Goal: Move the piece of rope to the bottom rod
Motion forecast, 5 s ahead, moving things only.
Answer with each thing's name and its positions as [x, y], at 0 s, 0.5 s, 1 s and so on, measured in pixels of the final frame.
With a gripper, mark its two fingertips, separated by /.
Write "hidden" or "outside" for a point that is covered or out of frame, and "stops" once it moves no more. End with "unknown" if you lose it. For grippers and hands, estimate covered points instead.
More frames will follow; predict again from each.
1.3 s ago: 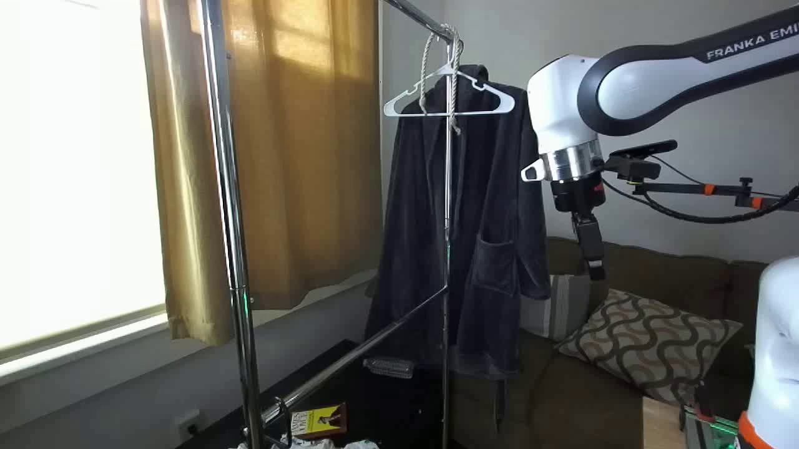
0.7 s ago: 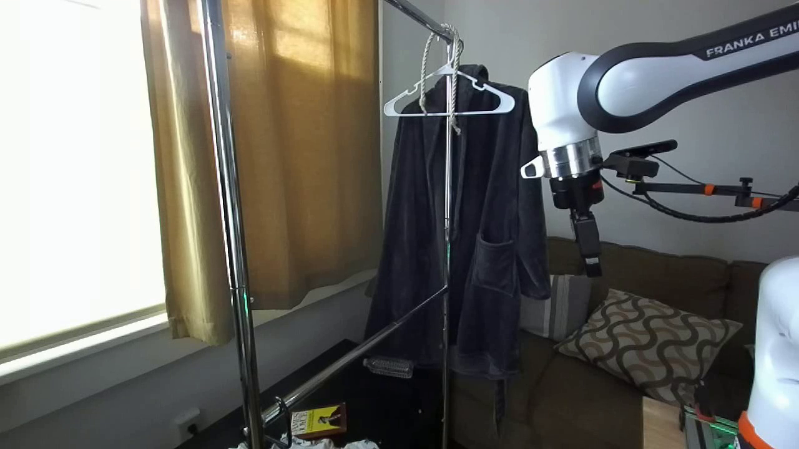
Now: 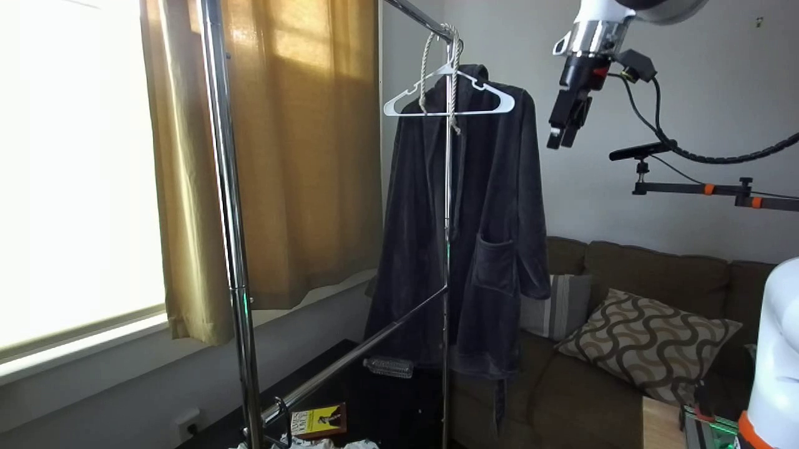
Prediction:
gripper: [566, 148]/[553, 150] [556, 108]/[538, 104] [534, 45]/[514, 36] [476, 23]/[456, 10] [474, 19]/[453, 7] [476, 39]/[459, 30] [474, 47]/[459, 38] [474, 47]/[459, 39] [469, 50]/[453, 41] [455, 50]/[447, 45] [457, 45]/[455, 44]

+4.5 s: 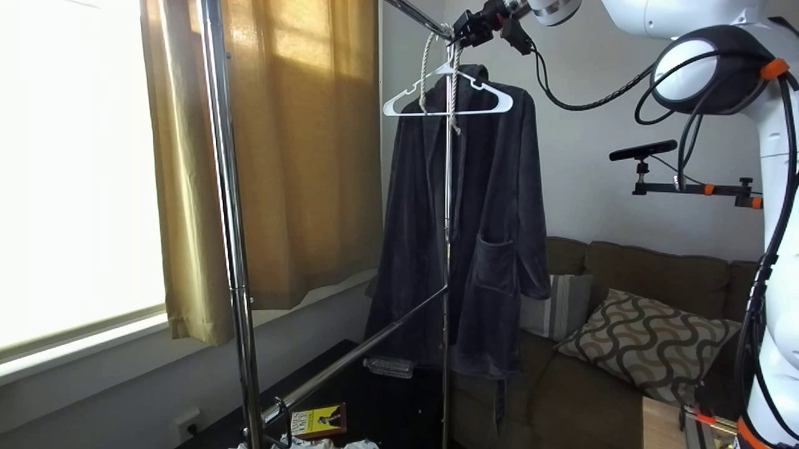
white rope: [442, 76] [451, 73] [461, 70] [469, 84] [473, 165] [489, 227] [462, 231] [422, 273] [420, 282] [405, 250] [412, 290]
gripper: [456, 50]/[447, 45] [457, 46]/[454, 45] [481, 29]/[479, 28] [471, 58]/[470, 57] [470, 153]/[469, 154] [481, 187]/[480, 188] [462, 202]/[461, 203] [420, 237]/[418, 238] [414, 245]/[412, 246] [406, 212]/[403, 213] [413, 233]/[407, 236]

